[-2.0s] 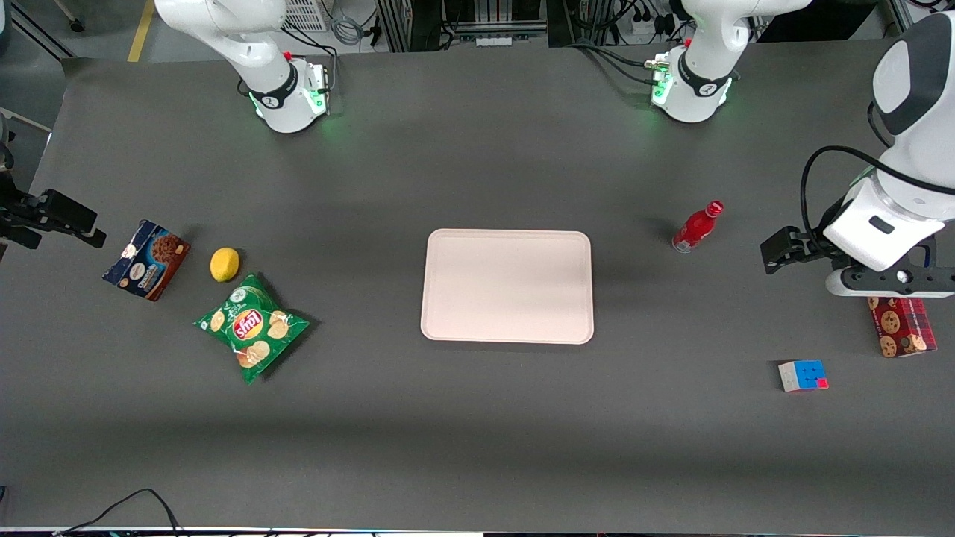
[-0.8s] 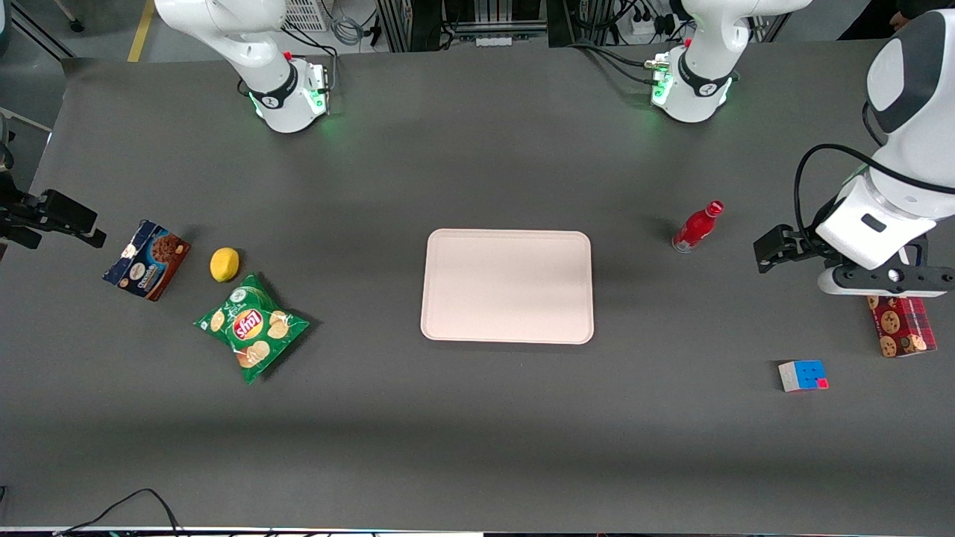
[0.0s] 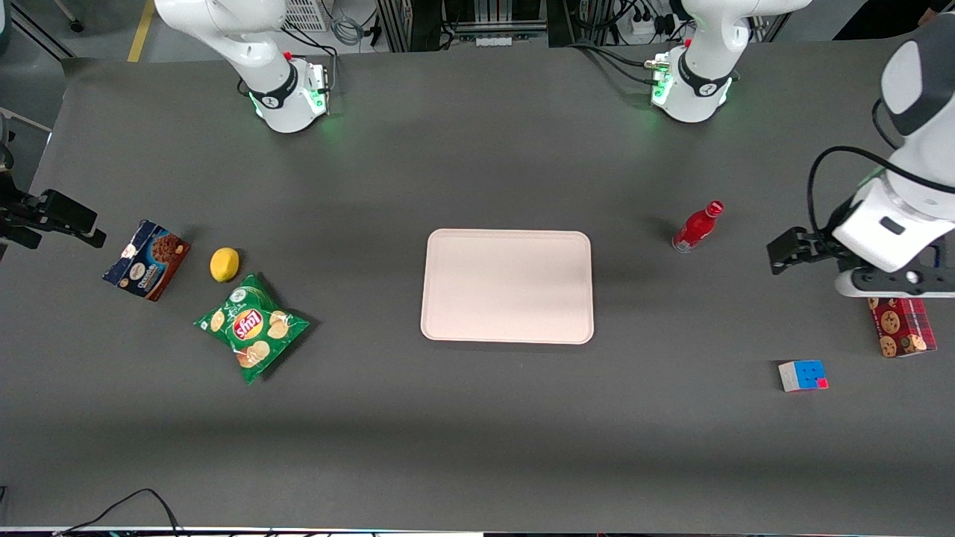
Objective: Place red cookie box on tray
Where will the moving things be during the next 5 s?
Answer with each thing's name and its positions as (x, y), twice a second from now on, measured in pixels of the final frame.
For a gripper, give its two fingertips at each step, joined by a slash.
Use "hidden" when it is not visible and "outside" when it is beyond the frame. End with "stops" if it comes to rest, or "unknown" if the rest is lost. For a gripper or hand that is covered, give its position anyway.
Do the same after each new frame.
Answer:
red cookie box: (895, 298) (895, 298) (895, 298) (895, 298) (895, 298) (895, 298) (898, 300) (904, 305) (910, 309) (932, 287) (953, 266)
gripper: (777, 268)/(839, 268) (893, 260)/outside outside (954, 263)/outside (912, 272)/outside (894, 286)/(941, 285) (882, 294)/(927, 293) (884, 298)/(905, 298) (903, 308)/(921, 309) outside outside

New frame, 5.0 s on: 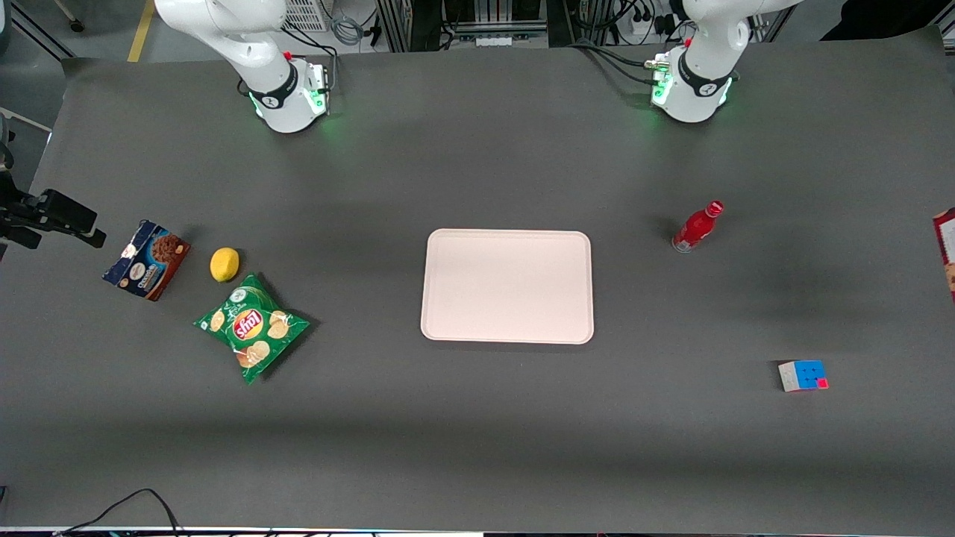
red cookie box: (953, 265) (834, 273) (719, 276) (619, 263) (561, 259) (555, 274) (557, 281) stops
gripper: outside (852, 290)/(874, 291) (699, 273)/(720, 274) (597, 266)/(615, 264) (550, 255)/(567, 254) (549, 274)/(565, 274) (550, 279)/(565, 279) (552, 283)/(567, 283) (544, 284)/(577, 285) (541, 284)/(582, 284) (570, 297)/(616, 299)

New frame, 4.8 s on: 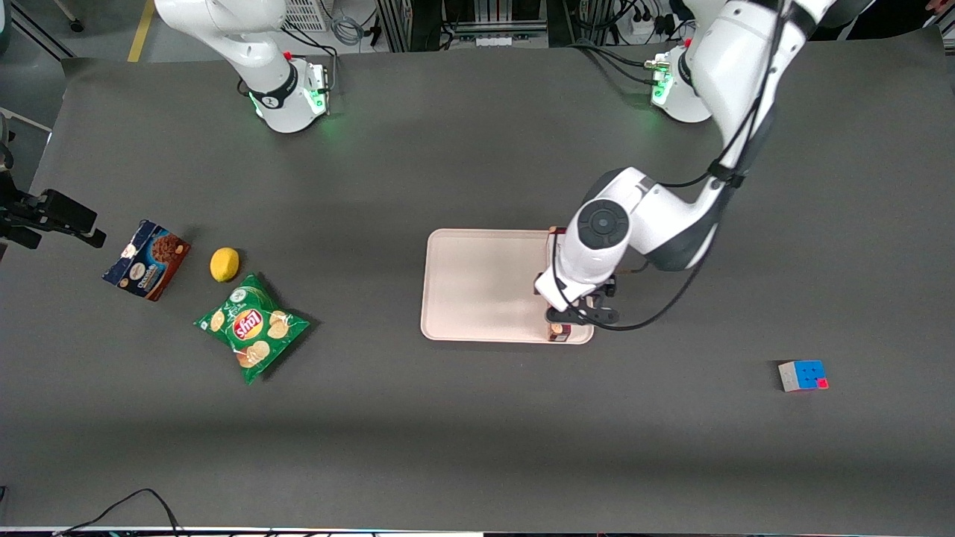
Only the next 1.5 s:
gripper: (549, 294)/(591, 295) (622, 285)/(676, 290) (760, 276)/(822, 276) (772, 260)/(834, 258)

